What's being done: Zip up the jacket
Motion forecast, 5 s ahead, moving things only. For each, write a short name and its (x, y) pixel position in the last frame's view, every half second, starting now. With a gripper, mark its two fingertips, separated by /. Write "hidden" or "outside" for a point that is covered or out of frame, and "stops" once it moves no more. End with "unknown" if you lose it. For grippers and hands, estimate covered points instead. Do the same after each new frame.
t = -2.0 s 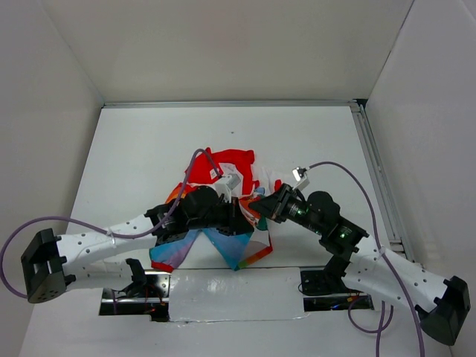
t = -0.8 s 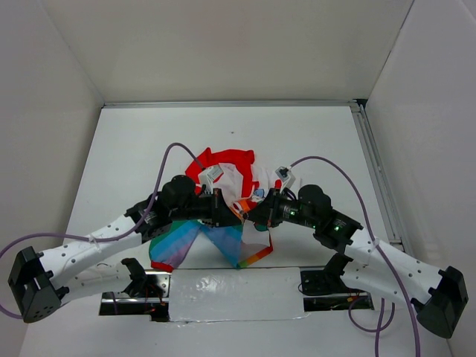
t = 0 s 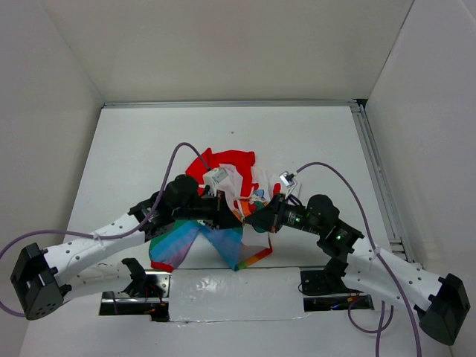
robot's left gripper: (242, 224)/(242, 224) (244, 227)/(244, 227) (244, 228)/(244, 228) (246, 227)/(246, 227) (249, 228)/(249, 228) (244, 218)/(244, 218) (245, 218)/(245, 218) (245, 219)/(245, 219) (238, 222)/(248, 225) (232, 207)/(243, 214) (239, 214)/(244, 219)
robot's right gripper: (244, 218)/(244, 218) (242, 215)/(243, 214) (243, 213)/(244, 213) (244, 210)/(244, 210) (248, 213)/(250, 214) (250, 214)/(253, 215) (246, 213)/(249, 213) (244, 212)/(245, 212) (248, 213)/(248, 213) (250, 222)/(250, 222) (249, 219)/(249, 219)

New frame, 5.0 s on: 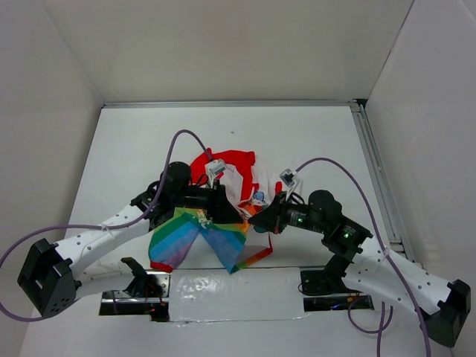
robot's left gripper: (239, 214)/(244, 219) (241, 218)/(243, 224) (242, 218)/(244, 223) (243, 219)/(243, 222) (243, 220)/(244, 223) (245, 223)/(245, 224) (244, 218)/(245, 222) (245, 220)/(245, 226) (244, 224)/(243, 229) (242, 222)/(242, 226) (243, 222)/(241, 225)

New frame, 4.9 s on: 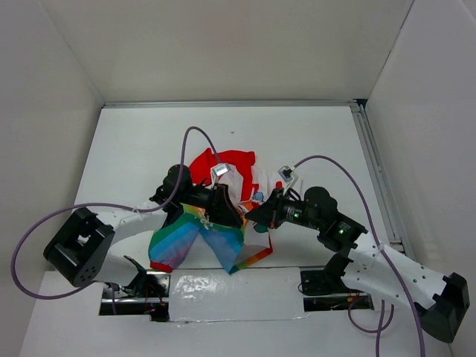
rainbow and white jacket with red collar: (219, 209) (219, 209) (219, 209) (219, 209) (219, 209) (220, 209) (221, 208) (221, 201) (215, 185) (213, 181) (213, 181)
robot's left gripper: (243, 222)/(241, 225) (243, 222)/(241, 225) (244, 222)/(242, 225) (243, 220)/(242, 223) (244, 221)/(243, 223) (244, 213)/(244, 213) (236, 202)/(236, 202) (210, 161)/(210, 161) (188, 138)/(203, 131) (170, 131)/(187, 123) (162, 183)/(179, 176)
robot's right gripper: (246, 214)/(246, 214) (244, 215)/(244, 215) (243, 216)/(243, 216) (246, 214)/(246, 214) (245, 216)/(245, 216) (250, 214)/(250, 214) (259, 214)/(259, 214) (271, 209)/(271, 209) (250, 223)/(270, 223) (273, 193)/(294, 199) (292, 185)/(314, 196)

